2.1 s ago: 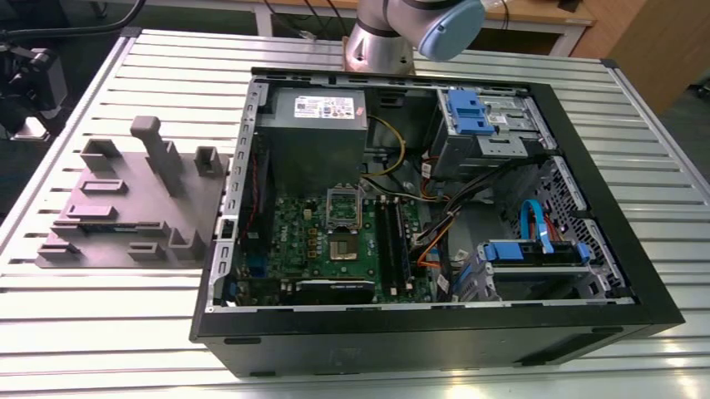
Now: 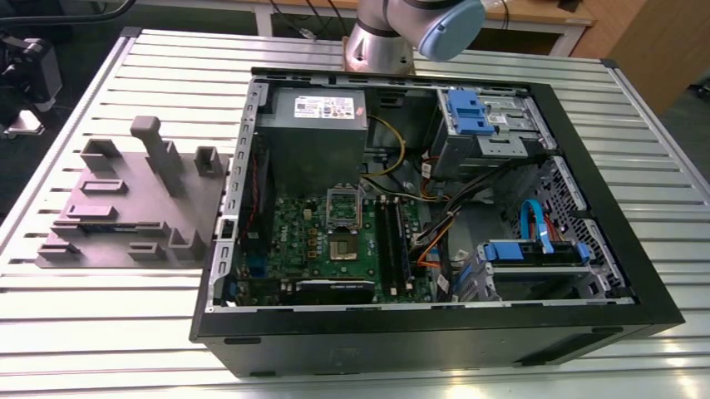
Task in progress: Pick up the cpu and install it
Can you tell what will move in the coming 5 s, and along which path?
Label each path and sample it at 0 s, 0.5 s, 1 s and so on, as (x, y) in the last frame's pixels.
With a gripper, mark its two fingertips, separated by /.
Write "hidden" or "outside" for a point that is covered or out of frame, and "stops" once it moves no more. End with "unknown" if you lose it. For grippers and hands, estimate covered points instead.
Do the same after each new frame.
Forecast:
gripper: (53, 133)/(19, 132) (51, 131)/(17, 130) (50, 129)/(15, 128) (48, 127)/(13, 126) (46, 125)/(12, 124) (45, 123)/(9, 122) (42, 120)/(7, 119) stops

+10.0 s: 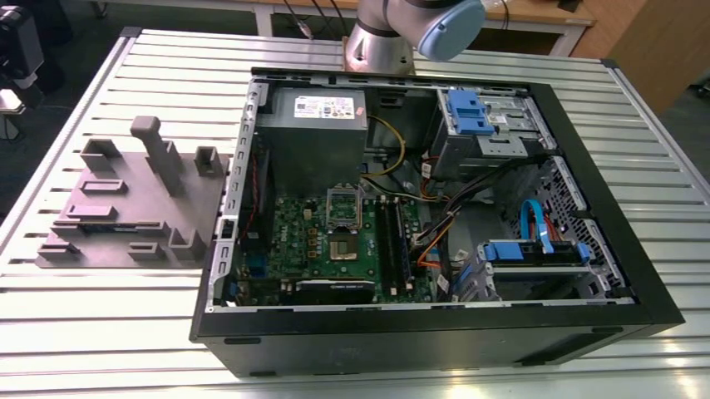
gripper: (35, 113)/outside (34, 112)/outside (33, 111)/outside (32, 110)/outside (32, 109)/outside (31, 108)/outside (29, 106)/outside stops

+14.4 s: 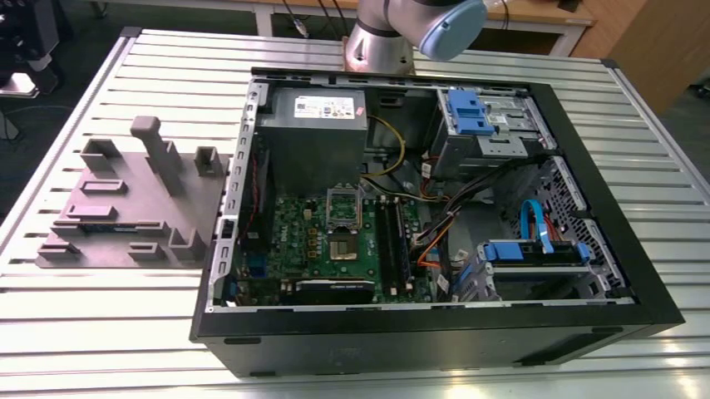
gripper: (48, 97)/(11, 96) (50, 98)/(13, 96) (52, 98)/(14, 96) (54, 98)/(16, 96) (55, 98)/(17, 96) (55, 98)/(18, 96) (56, 98)/(19, 97) (57, 98)/(20, 97) (58, 98)/(21, 97) stops

